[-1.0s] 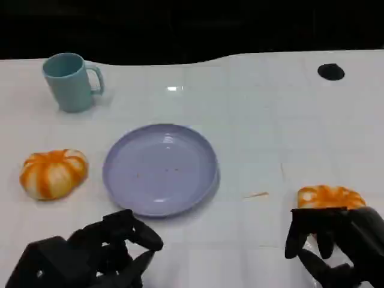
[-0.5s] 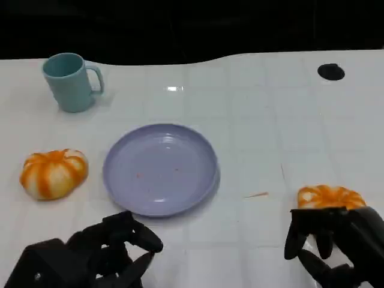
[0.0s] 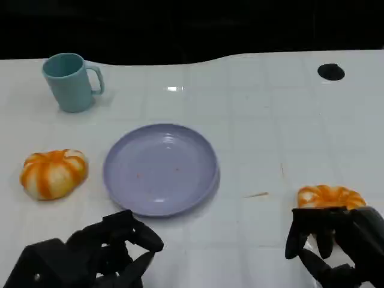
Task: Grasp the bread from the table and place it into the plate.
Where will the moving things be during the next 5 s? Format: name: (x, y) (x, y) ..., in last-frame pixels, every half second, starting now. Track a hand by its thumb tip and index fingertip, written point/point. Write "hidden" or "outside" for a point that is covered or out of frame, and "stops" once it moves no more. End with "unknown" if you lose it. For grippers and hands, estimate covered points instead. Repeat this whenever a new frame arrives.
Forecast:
orange striped bread roll: (332, 214) (332, 214) (332, 214) (332, 214) (331, 213) (330, 211) (328, 208) (327, 205) (329, 197) (317, 182) (281, 162)
left black robot hand: (152, 253)/(161, 247) (152, 252)/(161, 247) (151, 254)/(160, 248) (151, 255)/(160, 249) (151, 256)/(160, 250) (153, 255)/(162, 249) (154, 255)/(163, 249) (155, 255)/(164, 249) (157, 253)/(166, 248) (159, 254)/(168, 248) (160, 253)/(170, 248)
right black robot hand: (301, 251)/(289, 256) (297, 250)/(277, 242) (309, 250)/(283, 203) (320, 253)/(292, 186) (326, 256)/(300, 184) (322, 244)/(300, 185) (318, 232)/(300, 186) (315, 221)/(301, 188) (314, 219)/(304, 189) (303, 207)/(294, 180) (269, 190)/(260, 163)

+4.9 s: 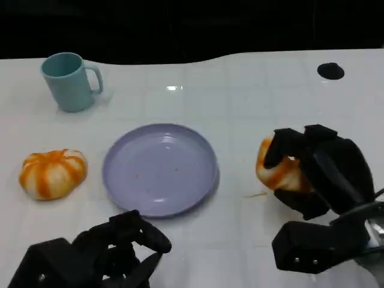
orange striped bread roll: (289, 165) (253, 152) (217, 155) (194, 160) (174, 164) (163, 168) stops
left black robot hand: (160, 253)/(170, 248) (161, 254)/(171, 248) (161, 256)/(170, 250) (162, 258)/(172, 252) (163, 259)/(172, 253) (163, 261)/(172, 255) (164, 259)/(173, 254) (165, 263)/(175, 258) (166, 263)/(175, 258) (162, 261)/(172, 255) (158, 260)/(168, 254)
right black robot hand: (276, 193)/(267, 166) (241, 178)/(233, 152) (206, 181)/(198, 155) (184, 185)/(173, 156) (164, 185)/(149, 146) (156, 186)/(137, 131) (173, 199)/(151, 137) (220, 214)/(199, 170) (269, 223)/(252, 211) (305, 239)/(290, 244) (313, 247)/(296, 253)

